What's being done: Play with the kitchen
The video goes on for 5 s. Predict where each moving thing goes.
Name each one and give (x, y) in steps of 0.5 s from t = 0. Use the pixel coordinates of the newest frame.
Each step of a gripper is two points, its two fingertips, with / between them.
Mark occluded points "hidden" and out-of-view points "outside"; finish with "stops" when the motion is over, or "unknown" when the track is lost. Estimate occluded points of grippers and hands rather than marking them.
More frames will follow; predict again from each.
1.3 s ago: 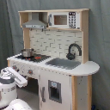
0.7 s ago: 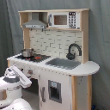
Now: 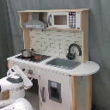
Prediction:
robot gripper: (24, 69)/(32, 79) (26, 67)/(33, 77) (27, 67)/(33, 76) (28, 68)/(34, 77) (29, 69)/(33, 75) (29, 70)/(32, 74) (29, 70)/(32, 73) (28, 70)/(32, 73) (28, 71)/(33, 73) (28, 71)/(33, 72) (27, 71)/(33, 73)

